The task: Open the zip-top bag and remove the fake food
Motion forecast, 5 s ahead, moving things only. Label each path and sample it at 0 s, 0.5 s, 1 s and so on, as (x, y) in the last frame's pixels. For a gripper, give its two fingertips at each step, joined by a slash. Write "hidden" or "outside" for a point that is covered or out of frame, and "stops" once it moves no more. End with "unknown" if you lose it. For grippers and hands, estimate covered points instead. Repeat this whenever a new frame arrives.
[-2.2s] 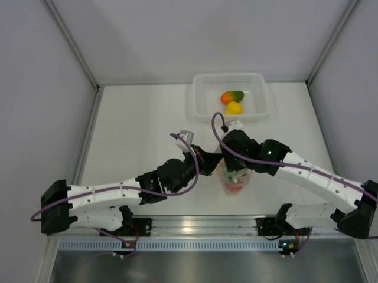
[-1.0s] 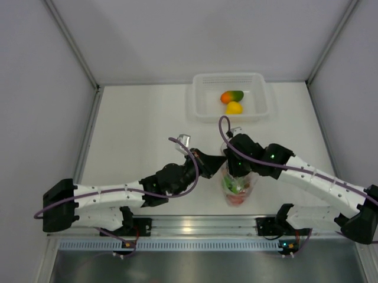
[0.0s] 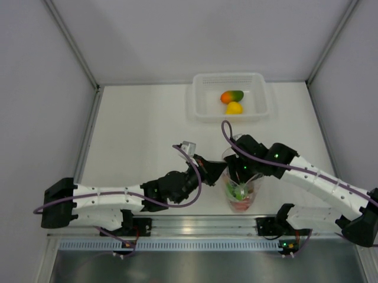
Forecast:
clear zip-top bag: (241, 179) (241, 178) (230, 159) (221, 154) (221, 158) (221, 161) (220, 163) (218, 167) (217, 171) (216, 174) (216, 174)
green toy watermelon: (237, 191) (236, 190) (224, 167) (215, 163) (217, 166) (219, 168) (217, 171) (215, 174) (215, 177) stops
brown toy kiwi: (249, 190) (249, 189) (236, 166) (226, 163) hidden hidden hidden hidden hidden hidden hidden
orange toy peach: hidden hidden hidden (205, 162) (209, 169) (211, 173) (209, 175) (208, 178) (208, 180) stops
red toy fruit: (241, 205) (240, 205) (227, 182) (218, 178) (219, 181) (219, 184) (218, 186) (217, 189) (217, 191) (218, 192) (220, 193)
robot's left gripper: (226, 162)/(226, 162) (228, 160)/(228, 160) (216, 130)/(216, 130) (217, 129)/(217, 129) (215, 155)/(215, 155) stops
robot's right gripper: (230, 183)/(244, 178) (232, 181)/(239, 179) (219, 148)/(225, 147) (216, 137)/(222, 136) (219, 154)/(225, 153) (219, 158)/(226, 156) (217, 162)/(224, 160) (213, 169)/(224, 165) (208, 174)/(223, 168) (204, 182)/(223, 174) (206, 180)/(223, 173)

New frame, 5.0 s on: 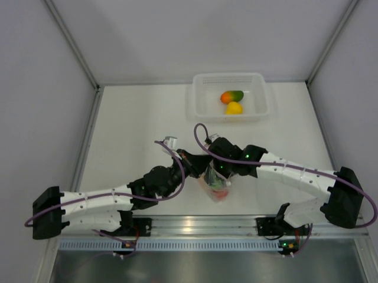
clear zip-top bag: (216, 175) (217, 172) (220, 167) (225, 165) (228, 165) stops
green toy watermelon: (216, 180) (217, 175) (219, 165) (223, 159) (224, 157) (222, 154) (223, 152) (224, 151) (228, 148) (230, 145) (227, 138)
brown toy kiwi: hidden hidden hidden (230, 176) (236, 174) (238, 171) (238, 170) (239, 169) (237, 169) (235, 167) (234, 166)
orange toy peach: (207, 182) (207, 180) (209, 178) (215, 176) (222, 174) (223, 171) stops
red toy fruit: (220, 193) (220, 193) (221, 192) (225, 192) (230, 190) (233, 187) (233, 186) (233, 186) (234, 186) (236, 187) (237, 186)
robot's left gripper: (212, 155)/(212, 155) (214, 155)/(214, 155) (212, 152)/(212, 152) (207, 152)/(207, 152) (209, 156)/(209, 156) (212, 156)/(212, 156) (211, 156)/(211, 156) (214, 154)/(214, 154) (216, 152)/(216, 152) (219, 158)/(219, 158) (216, 156)/(216, 156)
robot's right gripper: (206, 180)/(223, 173) (209, 176)/(226, 168) (211, 166)/(229, 159) (215, 160)/(235, 154) (214, 157)/(234, 151) (214, 152)/(234, 147) (214, 151)/(235, 146) (218, 148)/(238, 144) (220, 145)/(242, 141) (216, 139)/(238, 137) (214, 140)/(235, 137)

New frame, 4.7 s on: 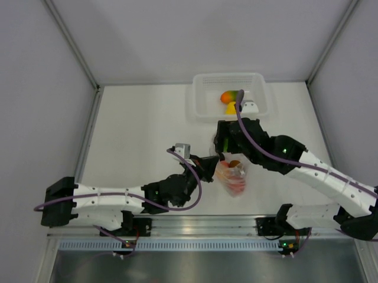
green toy watermelon: (228, 143) (226, 135) (227, 118) (244, 86) (245, 88) (246, 96) (249, 98) (249, 95) stops
red toy fruit: (237, 186) (237, 186) (237, 186) (236, 187) (233, 189) (231, 189) (231, 189) (226, 188) stops
robot's left gripper: (218, 156)/(218, 156) (216, 156)/(216, 156) (217, 156)/(217, 156) (218, 159)/(218, 159) (214, 155)/(214, 155) (212, 154)/(212, 154) (212, 154)/(212, 154) (211, 147)/(211, 147) (214, 140)/(214, 140) (224, 142)/(224, 142) (228, 149)/(228, 149)
robot's right gripper: (216, 139)/(237, 138) (217, 139)/(237, 136) (214, 118)/(235, 115) (237, 78)/(256, 81) (238, 88)/(255, 90) (240, 87)/(256, 89) (240, 89)/(259, 90) (238, 77)/(255, 80) (233, 106)/(248, 105) (228, 139)/(237, 138) (236, 145)/(244, 144)

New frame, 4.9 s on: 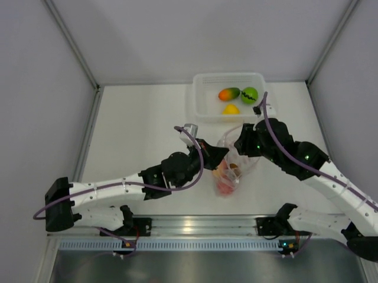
clear zip-top bag: (234, 160) (231, 163) (228, 165) (228, 166) (228, 166) (229, 167) (229, 167) (228, 166) (229, 165) (232, 162) (235, 161)
brown toy kiwi: (234, 170) (232, 170) (230, 169) (230, 170) (231, 170) hidden hidden hidden hidden (231, 158) (231, 149)
orange toy peach: (220, 169) (220, 171) (221, 170) (220, 169) (222, 168) (224, 167) (224, 166) (221, 161) (221, 161) (225, 164) (227, 163)
red toy fruit: (225, 187) (225, 188) (225, 188) (225, 188) (226, 187) (228, 186) (228, 185) (226, 184) (227, 183) (230, 183) (232, 182)
dark purple toy fruit: (221, 156) hidden hidden hidden (216, 154) (215, 154) (212, 154) (209, 154) (210, 153) (218, 150) (219, 150)
robot's left gripper: (227, 148)/(227, 148) (228, 154)/(228, 154) (218, 153)/(218, 153) (217, 153)/(217, 153) (217, 158)/(217, 158) (221, 161)/(221, 161) (224, 162)/(224, 162) (224, 164)/(224, 164) (223, 162)/(223, 162) (222, 157)/(222, 157) (226, 158)/(226, 158)
robot's right gripper: (235, 143)/(243, 143) (228, 150)/(234, 150) (220, 159)/(226, 159) (219, 164)/(224, 164) (228, 166)/(233, 165) (232, 168)/(239, 167) (230, 169)/(240, 167) (227, 167)/(235, 164) (228, 161)/(237, 158) (227, 160)/(236, 157) (227, 153)/(237, 150)

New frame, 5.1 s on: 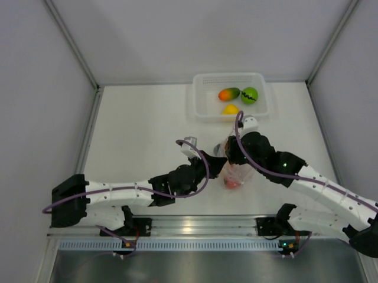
clear zip-top bag: (235, 160) (235, 160) (233, 159) (231, 159) (228, 160) (227, 160) (225, 159) (227, 159) (231, 160) stops
brown toy kiwi: (231, 147) (235, 144) (237, 141) hidden hidden hidden (252, 110) stops
orange toy peach: (227, 163) (227, 162) (225, 162) (223, 163) (222, 163) (221, 163) (220, 163) (221, 164) (222, 166) (223, 168) (223, 170)
robot's left gripper: (226, 158)/(226, 158) (224, 156)/(224, 156) (221, 155)/(221, 155) (212, 160)/(212, 160) (209, 159)/(209, 159) (209, 159)/(209, 159) (207, 157)/(207, 157) (208, 155)/(208, 155) (220, 152)/(220, 152) (227, 153)/(227, 153) (228, 154)/(228, 154)
robot's right gripper: (227, 151)/(237, 149) (231, 154)/(241, 150) (235, 140)/(245, 136) (248, 108)/(258, 108) (245, 95)/(254, 96) (248, 100)/(257, 101) (244, 97)/(263, 100) (242, 97)/(256, 101) (244, 125)/(252, 123) (230, 151)/(236, 149) (230, 153)/(235, 151)

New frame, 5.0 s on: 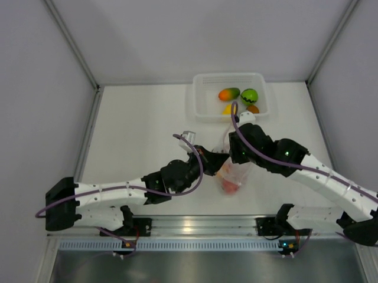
clear zip-top bag: (232, 162) (231, 163) (229, 162) (228, 163) (227, 164) (226, 164) (224, 164) (224, 164) (223, 164) (222, 165) (226, 167)
orange toy peach: (223, 170) (221, 171) (220, 171) (218, 172) (216, 173) (216, 173) (216, 173) (216, 173) (215, 173) (214, 174) (217, 178)
red toy fruit: (230, 186) (229, 188) (227, 188) (226, 190) (225, 192) (224, 192) (223, 191) (223, 191) (223, 191) (223, 192) (227, 195)
robot's left gripper: (228, 154)/(228, 154) (228, 155)/(228, 155) (222, 153)/(222, 153) (213, 150)/(213, 150) (214, 152)/(214, 152) (214, 153)/(214, 153) (214, 153)/(214, 153) (216, 153)/(216, 153) (216, 151)/(216, 151) (213, 152)/(213, 152) (230, 159)/(230, 159)
robot's right gripper: (230, 153)/(235, 151) (228, 159)/(232, 157) (225, 152)/(229, 152) (235, 149)/(239, 149) (229, 147)/(232, 147) (217, 151)/(220, 151) (217, 146)/(219, 146) (218, 146)/(220, 146) (218, 144)/(220, 144) (221, 149)/(223, 149) (232, 146)/(234, 146)

